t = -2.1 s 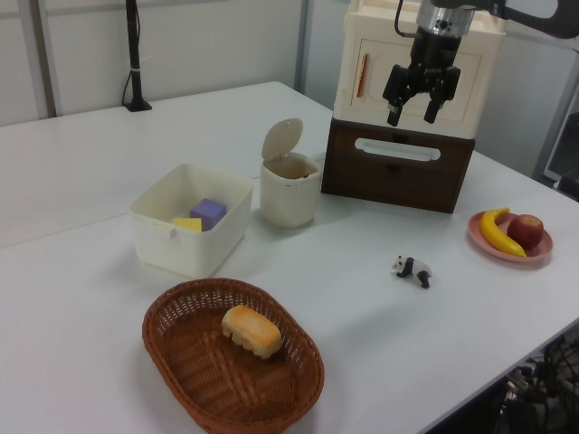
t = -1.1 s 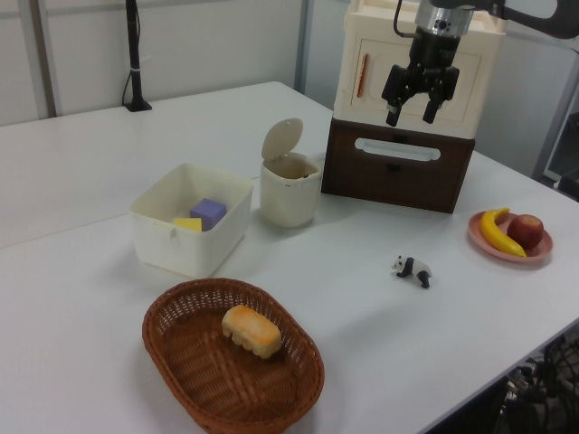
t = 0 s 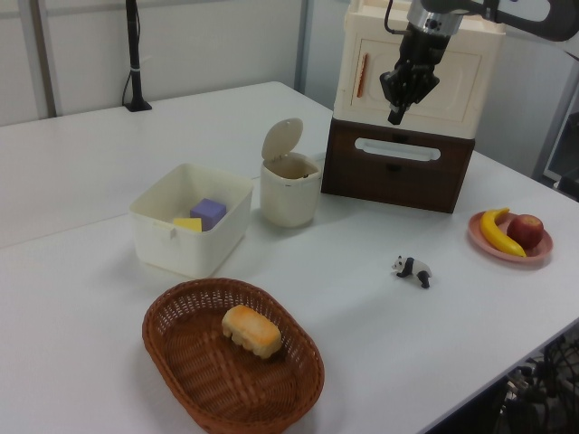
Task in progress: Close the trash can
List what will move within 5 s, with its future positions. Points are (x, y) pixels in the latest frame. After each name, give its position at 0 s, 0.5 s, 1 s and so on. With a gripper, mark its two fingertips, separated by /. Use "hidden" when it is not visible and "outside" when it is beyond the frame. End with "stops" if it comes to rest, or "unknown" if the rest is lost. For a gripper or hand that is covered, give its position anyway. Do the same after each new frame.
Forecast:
gripper: (394, 122)/(393, 122) (364, 113)/(363, 113) (308, 111)/(307, 111) (291, 102)/(290, 102) (289, 98)/(289, 98) (290, 106)/(290, 106) (291, 114)/(291, 114) (292, 116)/(291, 116) (294, 117)/(294, 117) (295, 126)/(295, 126) (296, 133)/(295, 133)

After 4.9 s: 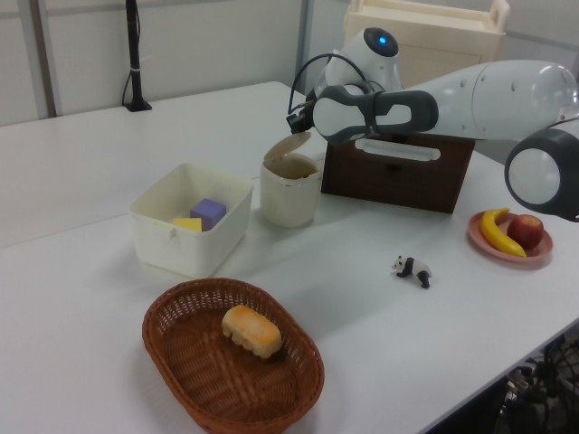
white trash can lid: (288, 146) (289, 149) (290, 153) (291, 158) (292, 162) stops
gripper: (295, 133)/(295, 134) (299, 135)/(299, 136) (302, 142)/(302, 142) (304, 152)/(304, 152) (306, 157)/(305, 157) (305, 167)/(305, 168) (306, 169)/(305, 170) (306, 158)/(306, 158) (349, 133)/(346, 134) (394, 141)/(366, 148) (418, 130)/(383, 136)

